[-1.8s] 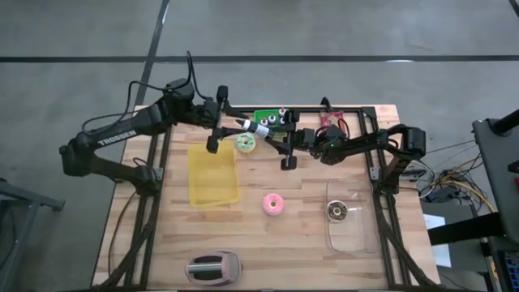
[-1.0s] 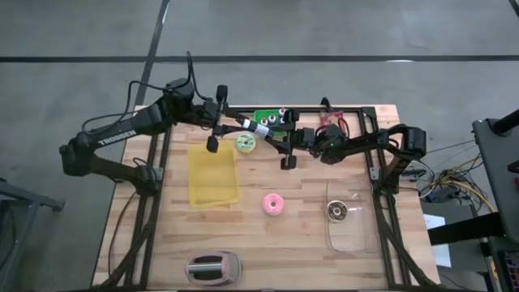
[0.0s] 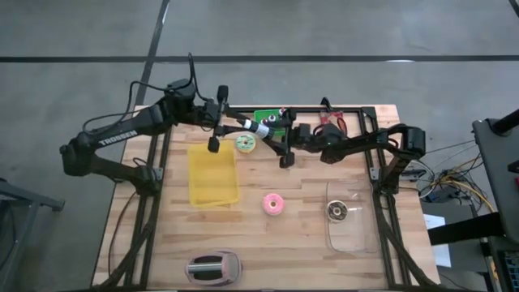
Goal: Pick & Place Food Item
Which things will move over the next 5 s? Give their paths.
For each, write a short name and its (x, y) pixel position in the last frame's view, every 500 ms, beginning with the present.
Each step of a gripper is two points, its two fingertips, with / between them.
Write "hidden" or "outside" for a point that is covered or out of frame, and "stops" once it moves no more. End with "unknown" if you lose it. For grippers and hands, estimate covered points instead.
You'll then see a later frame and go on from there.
robot's left gripper: (249, 121)/(248, 128) (245, 116)/(245, 123) (259, 104)/(259, 111) (262, 89)/(264, 94) (255, 94)/(258, 98) (259, 98)/(261, 102) (257, 101)/(260, 105) (259, 103)/(261, 107) (259, 107)/(261, 111) (259, 110)/(262, 114) (261, 114)/(263, 118)
robot's right gripper: (263, 137)/(264, 123) (262, 143)/(264, 127) (283, 150)/(286, 136) (303, 158)/(304, 144) stops

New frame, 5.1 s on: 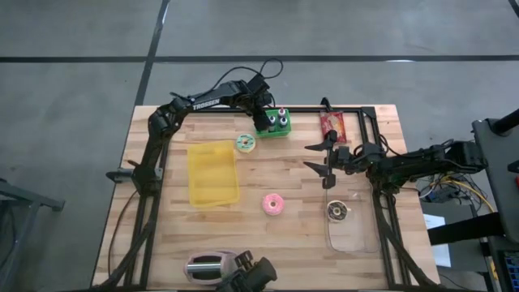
robot's left gripper: (261, 114)/(263, 118) (261, 114)/(264, 118) (261, 114)/(265, 121) (264, 109)/(268, 116) (266, 102)/(270, 110) (280, 92)/(282, 103) (251, 98)/(252, 112) (222, 120)/(224, 133) (217, 134)/(219, 146) stops
robot's right gripper: (303, 161)/(304, 147) (303, 161)/(304, 147) (303, 161)/(304, 148) (303, 162)/(304, 148) (303, 162)/(304, 148) (302, 163)/(303, 149) (297, 163)/(298, 149) (287, 163)/(288, 149) (269, 175)/(269, 162) (272, 188)/(272, 176) (275, 198)/(274, 186)

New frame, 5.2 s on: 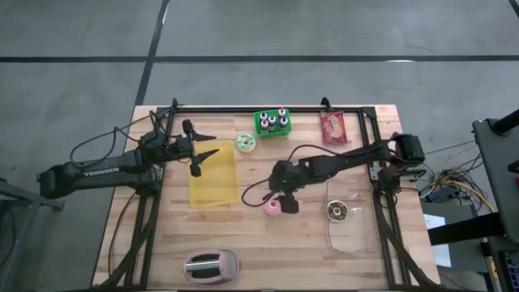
robot's right gripper: (275, 199)/(274, 187) (274, 205)/(272, 193) (273, 205)/(271, 193) (273, 203)/(272, 191) (273, 199)/(273, 198) (271, 193)/(271, 193) (288, 183)/(288, 182) (322, 182)/(322, 182) (341, 183)/(341, 183) (346, 193)/(347, 193) (345, 197)/(346, 192)

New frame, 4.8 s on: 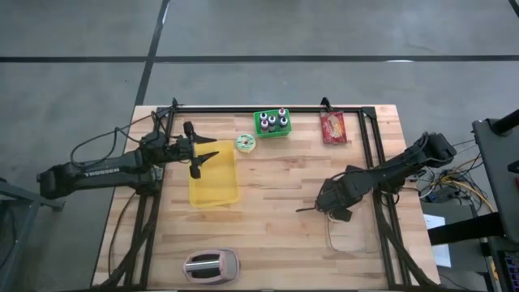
robot's right gripper: (346, 195)/(347, 193) (343, 199)/(346, 190) (341, 191)/(345, 180) (291, 181)/(292, 169) (275, 161)/(275, 149) (266, 150)/(265, 138) (255, 150)/(252, 140) (248, 151)/(244, 142) (249, 151)/(245, 142) (255, 150)/(252, 145) (252, 157)/(247, 151)

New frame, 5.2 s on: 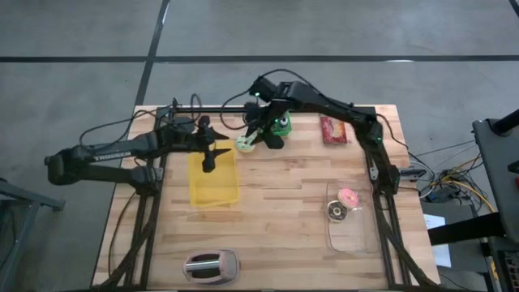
green frosted donut: (246, 144) (246, 144) (246, 144) (246, 144) (246, 144) (246, 144) (246, 144) hidden (279, 158) (298, 176) (316, 191)
robot's left gripper: (229, 139)/(230, 149) (243, 143)/(243, 154) (253, 145)/(253, 156) (249, 142)/(251, 154) (245, 143)/(247, 154) (246, 144)/(248, 154) (248, 149)/(248, 150) (257, 151)/(257, 151) (282, 163)/(282, 163) (297, 181)/(297, 181) (315, 201)/(315, 201)
robot's right gripper: (251, 146)/(247, 139) (280, 122)/(280, 113) (308, 143)/(310, 129) (312, 155)/(313, 140) (312, 155)/(313, 140) (312, 155)/(313, 140) (311, 155)/(312, 140) (311, 154)/(312, 139) (308, 140)/(312, 125) (317, 108)/(327, 95) (335, 84)/(348, 75)

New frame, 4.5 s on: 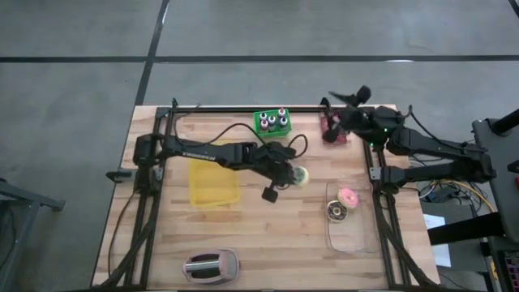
green frosted donut: (298, 176) (316, 191) (334, 205) (341, 211) (343, 210) (343, 209) (340, 212) (340, 212) (340, 215) (351, 230) (355, 226)
robot's left gripper: (297, 181)/(297, 181) (315, 201)/(315, 201) (333, 216)/(333, 216) (337, 219)/(337, 219) (338, 217)/(338, 217) (343, 212)/(334, 222) (340, 215)/(330, 225) (341, 212)/(332, 223) (336, 211)/(329, 221) (336, 209)/(328, 219) (321, 177)/(314, 189)
robot's right gripper: (317, 108)/(327, 95) (335, 84)/(348, 75) (335, 84)/(348, 75) (335, 84)/(348, 75) (335, 84)/(348, 75) (335, 84)/(347, 75) (335, 84)/(347, 75) (335, 84)/(347, 75) (335, 84)/(347, 75) (334, 85)/(346, 75) (329, 91)/(340, 81)

